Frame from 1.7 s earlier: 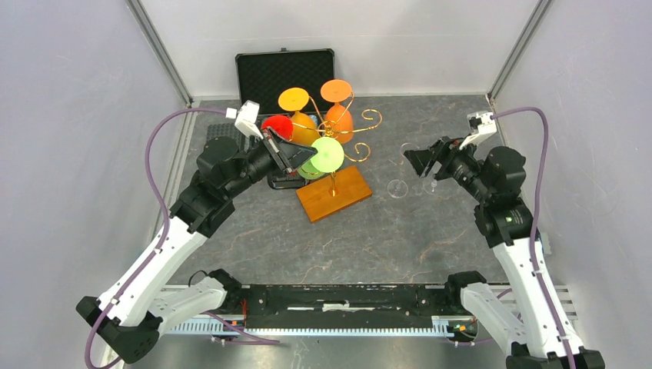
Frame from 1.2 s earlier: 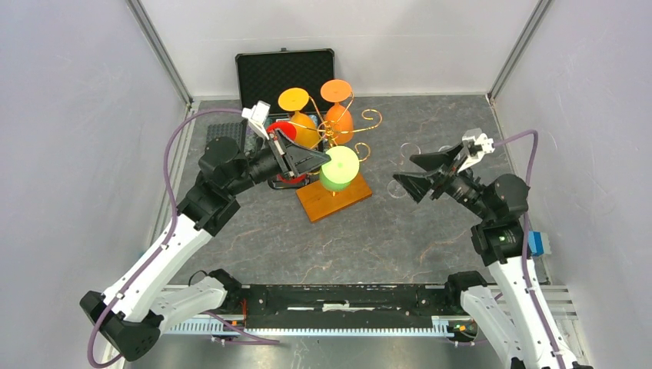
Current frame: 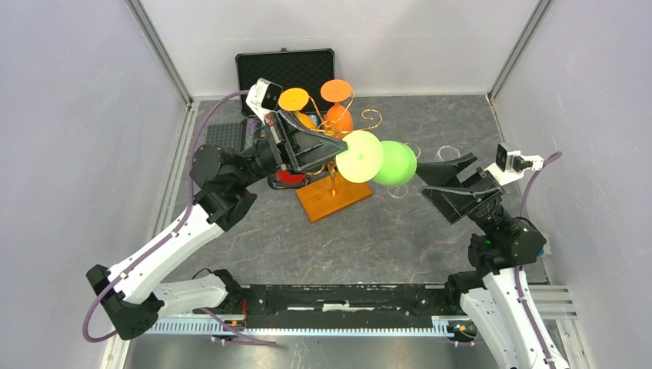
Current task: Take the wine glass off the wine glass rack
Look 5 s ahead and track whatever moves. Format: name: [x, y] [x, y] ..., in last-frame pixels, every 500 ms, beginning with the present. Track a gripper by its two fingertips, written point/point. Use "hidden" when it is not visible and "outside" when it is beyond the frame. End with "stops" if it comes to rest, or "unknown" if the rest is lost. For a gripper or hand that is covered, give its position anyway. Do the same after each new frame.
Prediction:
green wine glass: [381, 161] [395, 167] [407, 168] [419, 142] [470, 98] hidden [477, 167] [473, 171] [468, 175] stops
robot's left gripper: [347, 143]/[347, 143] [358, 143]/[358, 143] [359, 143]/[356, 142] [354, 145]/[344, 148] [303, 142]/[323, 149] [256, 141]/[285, 148] [251, 149]/[282, 157] [254, 150]/[284, 158] [254, 151]/[285, 159] [253, 151]/[285, 158] [236, 151]/[271, 152]
robot's right gripper: [421, 183]/[413, 163] [432, 194]/[422, 175] [435, 189]/[435, 189] [430, 160]/[430, 160] [469, 97]/[469, 97] [473, 136]/[473, 136] [471, 161]/[471, 161] [469, 170]/[469, 170] [464, 172]/[467, 172] [464, 168]/[473, 168] [469, 146]/[484, 147]

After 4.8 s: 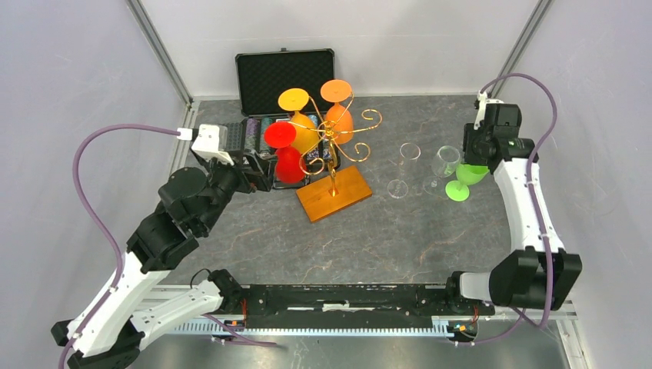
red wine glass: [286, 154] [286, 154] [286, 154] [286, 153] [286, 153] [284, 152] [277, 147] [274, 140] [283, 138] [290, 145] [285, 157]
robot's left gripper: [243, 151]/[276, 155] [237, 147]/[271, 146] [246, 143]/[276, 137] [250, 141]/[274, 134] [258, 141]/[273, 137] [268, 140]/[272, 138] [271, 135]/[271, 135] [268, 125]/[268, 125] [282, 122]/[282, 122] [289, 125]/[289, 125] [286, 143]/[286, 143]
robot's right gripper: [466, 157]/[478, 158] [462, 138]/[479, 140] [451, 135]/[469, 135] [445, 136]/[462, 136] [443, 139]/[460, 138] [443, 140]/[459, 140] [443, 140]/[459, 139] [443, 139]/[459, 138] [440, 140]/[460, 138] [439, 140]/[461, 137] [428, 146]/[453, 138]

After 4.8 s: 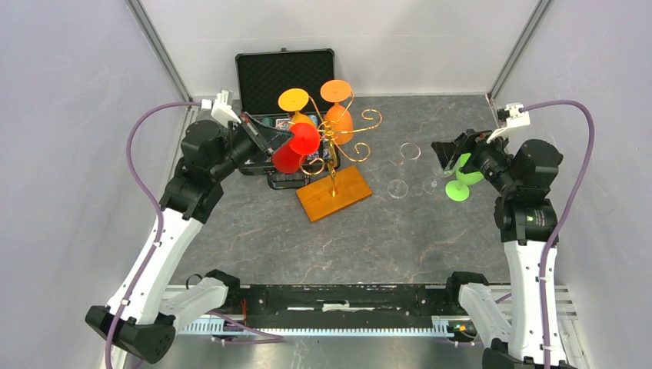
red wine glass: [293, 150] [277, 165] [274, 165] [286, 144] [302, 129] [306, 131] [312, 136] [344, 120] [419, 89] [444, 98] [420, 163]
clear champagne flute: [404, 168] [404, 168] [404, 168] [404, 168] [404, 168] [404, 168] [404, 168] [404, 168] [404, 168] [404, 168] [402, 152]
robot's left gripper: [292, 133]/[292, 133] [271, 153]/[271, 153] [259, 156]/[259, 156] [250, 134]/[250, 134] [255, 116]/[255, 116] [257, 118]/[257, 118] [255, 122]/[255, 122] [276, 127]/[255, 127] [287, 141]/[286, 143] [240, 141]/[265, 145] [231, 142]/[260, 143]
robot's right gripper: [435, 142]/[460, 137] [419, 158]/[438, 147] [409, 177]/[416, 162] [395, 196]/[388, 170] [354, 187]/[348, 156] [342, 158]/[339, 132] [346, 156]/[342, 143] [346, 145]/[346, 145] [413, 98]/[413, 98] [441, 112]/[441, 112] [411, 184]/[411, 184]

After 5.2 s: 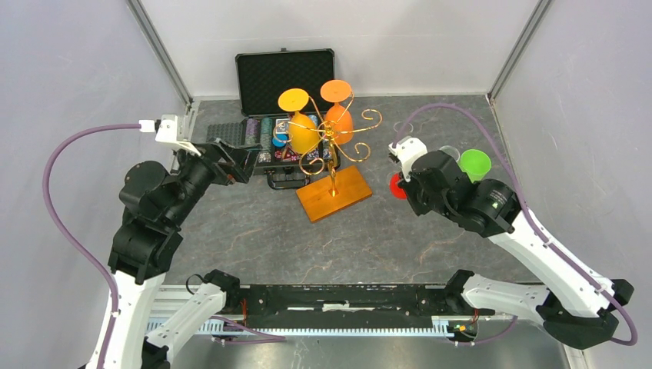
red wine glass: [412, 184] [410, 192] [406, 209] [404, 214] stops
clear champagne flute: [401, 147] [389, 135] [390, 134] [393, 132] [398, 132] [401, 132] [403, 133] [402, 135] [400, 135] [400, 126] [400, 99]
robot's right gripper: [409, 193]/[409, 193] [410, 201]/[410, 201] [407, 220]/[407, 220] [399, 223]/[409, 215] [404, 191]/[422, 182] [411, 137]/[437, 131] [397, 133]/[416, 127] [394, 145]/[409, 139] [398, 145]/[403, 143] [399, 141]/[399, 141] [406, 117]/[406, 117]

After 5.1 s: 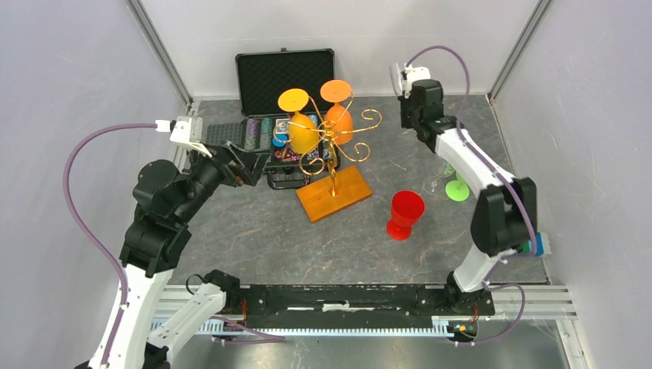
clear champagne flute: [400, 96] [417, 105] [411, 117] [410, 123] [409, 129] [409, 136] [410, 144] [410, 152] [409, 161] [406, 167] [404, 170]
robot's left gripper: [243, 145]/[271, 148] [295, 102]/[311, 101] [374, 83]/[394, 77] [391, 94]/[403, 93] [395, 101]/[396, 101] [406, 118]/[406, 118] [405, 127]/[405, 127] [406, 133]/[406, 133] [412, 153]/[412, 153] [409, 155]/[410, 156] [410, 132]/[422, 141]
robot's right gripper: [408, 114]/[408, 114] [417, 124]/[417, 124] [412, 134]/[412, 134] [412, 138]/[412, 138] [409, 141]/[409, 141] [413, 145]/[422, 140] [405, 151]/[429, 140] [414, 153]/[443, 140] [450, 155]/[484, 150] [454, 155]/[488, 151] [460, 145]/[500, 142]

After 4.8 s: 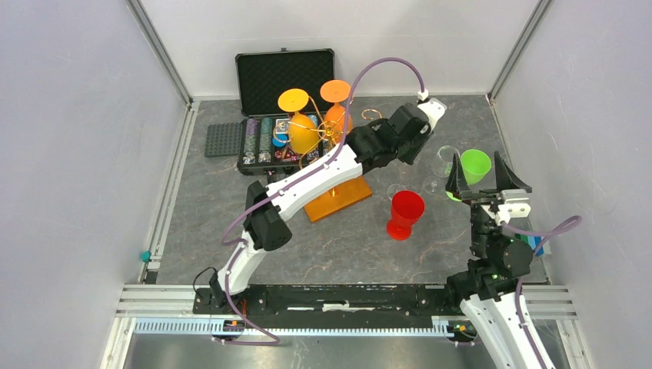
yellow wine glass: [301, 122] [301, 122] [301, 122] [301, 122] [301, 122] [301, 122] [295, 122] [295, 116] [300, 107] [307, 109] [296, 120]
robot's left gripper: [409, 145]/[416, 150] [399, 114]/[421, 128] [289, 76]/[324, 80] [257, 106]/[279, 94] [275, 102]/[282, 92] [283, 106]/[285, 101] [285, 100]/[285, 98] [285, 98]/[285, 98] [289, 91]/[289, 91] [297, 93]/[297, 93] [279, 104]/[279, 104]
robot's right gripper: [456, 152]/[493, 149] [453, 140]/[490, 136] [425, 139]/[452, 136] [413, 150]/[436, 149] [414, 148]/[438, 144] [415, 146]/[438, 142] [417, 150]/[440, 146] [425, 148]/[449, 143] [429, 148]/[453, 143] stops

